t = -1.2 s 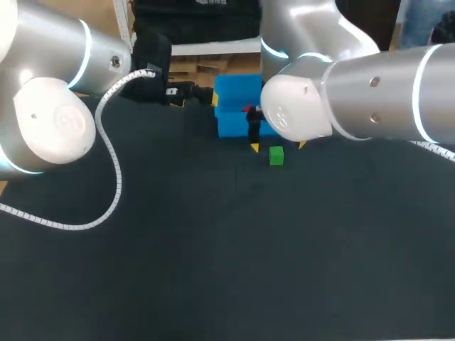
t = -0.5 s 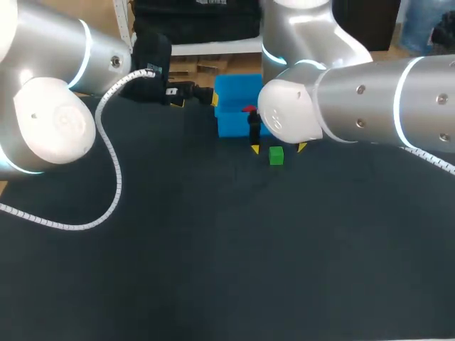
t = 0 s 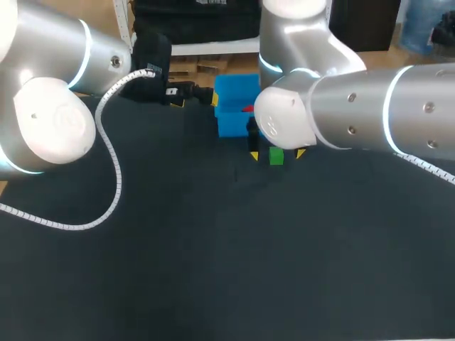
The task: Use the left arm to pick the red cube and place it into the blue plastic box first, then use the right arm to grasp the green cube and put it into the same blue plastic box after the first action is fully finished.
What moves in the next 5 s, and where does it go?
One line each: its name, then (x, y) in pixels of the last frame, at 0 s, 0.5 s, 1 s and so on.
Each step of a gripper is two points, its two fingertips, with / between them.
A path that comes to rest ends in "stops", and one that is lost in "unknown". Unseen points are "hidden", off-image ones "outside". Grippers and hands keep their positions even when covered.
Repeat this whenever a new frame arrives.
green cube: (277, 156) (277, 156) (277, 156) (277, 150) (278, 143) (279, 136) (283, 125) (288, 110) (289, 99) (289, 92) hidden
robot's right gripper: (259, 158)/(296, 156) (258, 159)/(295, 159) (260, 161)/(293, 161) (270, 162)/(283, 162) (271, 153)/(283, 153) (273, 142)/(286, 141) (276, 130)/(289, 130) (281, 119)/(294, 119) (282, 105)/(296, 104) (280, 98)/(293, 98) (280, 85)/(293, 84)

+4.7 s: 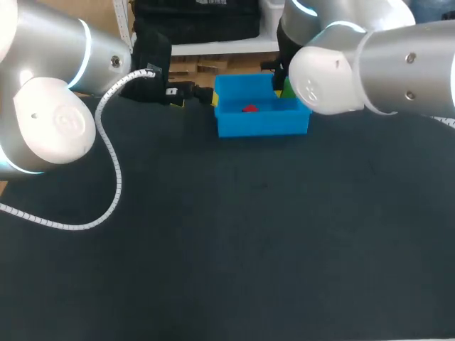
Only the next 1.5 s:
robot's right gripper: (280, 95)/(294, 94) (278, 81)/(292, 79) (278, 76)/(291, 74) (279, 74)/(292, 73)

